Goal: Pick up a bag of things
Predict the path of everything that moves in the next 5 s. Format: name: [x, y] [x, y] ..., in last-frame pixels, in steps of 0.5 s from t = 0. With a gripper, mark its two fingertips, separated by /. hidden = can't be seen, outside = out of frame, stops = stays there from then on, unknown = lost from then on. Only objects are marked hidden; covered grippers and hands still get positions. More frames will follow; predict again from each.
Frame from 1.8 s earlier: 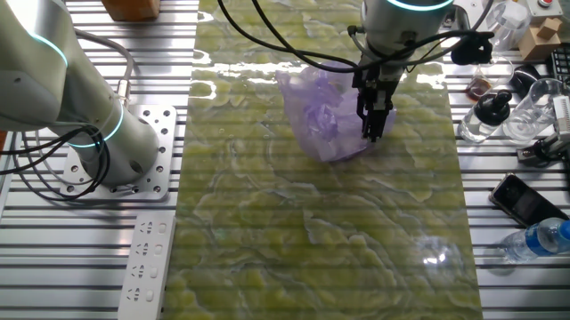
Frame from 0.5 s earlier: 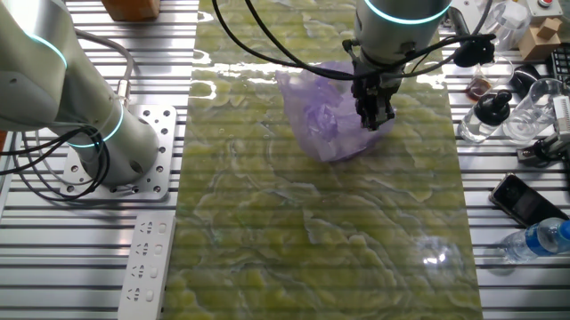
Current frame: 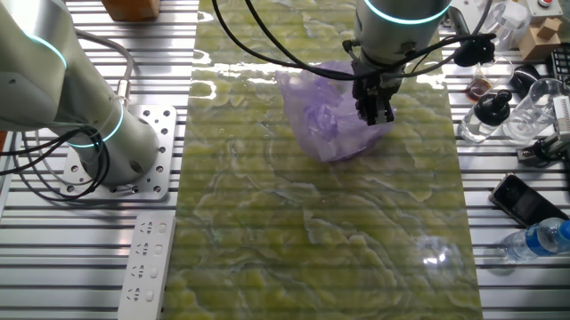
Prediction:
gripper: [364, 115]/[364, 115] [364, 115]/[364, 115] [364, 115]/[364, 115] [364, 114]/[364, 114] [364, 115]/[364, 115] [363, 113]/[363, 113] [361, 102]/[362, 106] [358, 82]/[364, 108] [350, 63]/[369, 112] [334, 64]/[363, 109] [309, 66]/[344, 105]

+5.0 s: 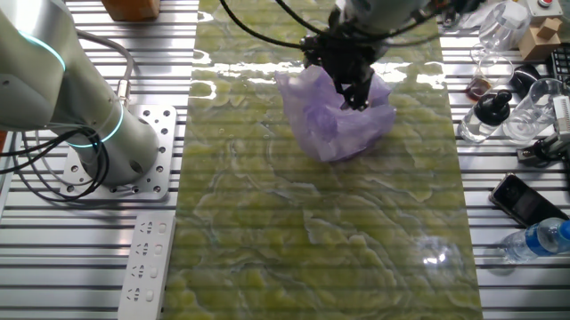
gripper: [309, 66]/[344, 105] [303, 73]/[342, 107] [304, 81]/[339, 111] [305, 87]/[333, 110] [317, 100]/[321, 103] [317, 102]/[317, 102] [316, 96]/[316, 96] [316, 87]/[316, 87] [315, 78]/[315, 78] [314, 70]/[314, 70] [312, 65]/[312, 65]

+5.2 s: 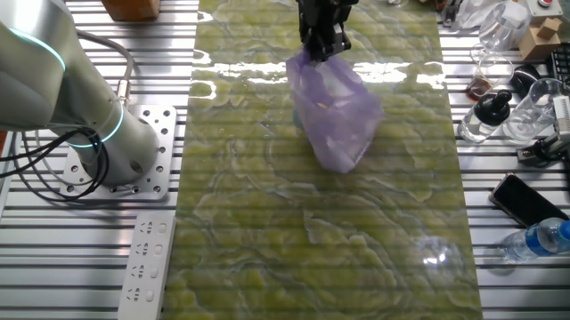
purple plastic bag of items: [335, 110] [334, 109] [332, 111] [329, 115] [326, 119] [325, 120] [325, 122] [324, 124] [322, 127] [320, 131] [317, 135]
gripper: [310, 64]/[310, 64] [307, 62]/[307, 62] [308, 64]/[308, 64] [310, 73]/[310, 73] [311, 82]/[311, 82] [309, 83]/[313, 89] [311, 80]/[323, 95] [317, 88]/[333, 107] [315, 86]/[335, 109] [308, 94]/[328, 118] [306, 100]/[326, 123]

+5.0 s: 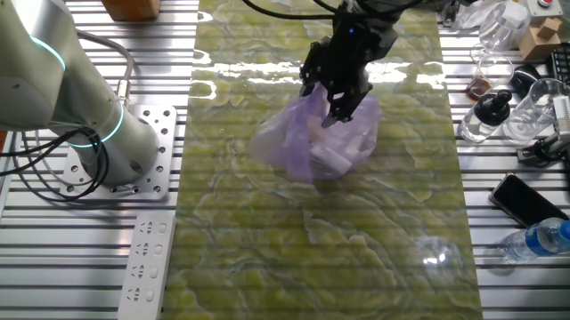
purple plastic bag of items: [317, 135] [316, 136] [316, 139] [316, 142] [315, 143] [328, 136] [333, 130] [321, 127] [306, 124] [293, 123] [297, 126]
gripper: [306, 100]/[326, 123] [307, 102]/[325, 124] [312, 111]/[319, 118] [314, 114]/[314, 114] [308, 113]/[308, 113] [307, 101]/[307, 101] [302, 87]/[302, 87] [309, 73]/[309, 73] [305, 61]/[305, 61] stops

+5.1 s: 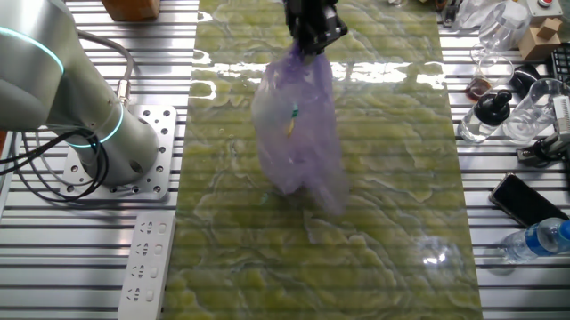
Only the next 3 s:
purple plastic bag of items: [299, 127] [306, 126] [305, 119] [297, 103] [287, 80] [277, 70] [273, 68]
gripper: [304, 60]/[304, 60] [311, 55]/[311, 55] [313, 41]/[313, 41] [307, 14]/[307, 14] outside outside outside

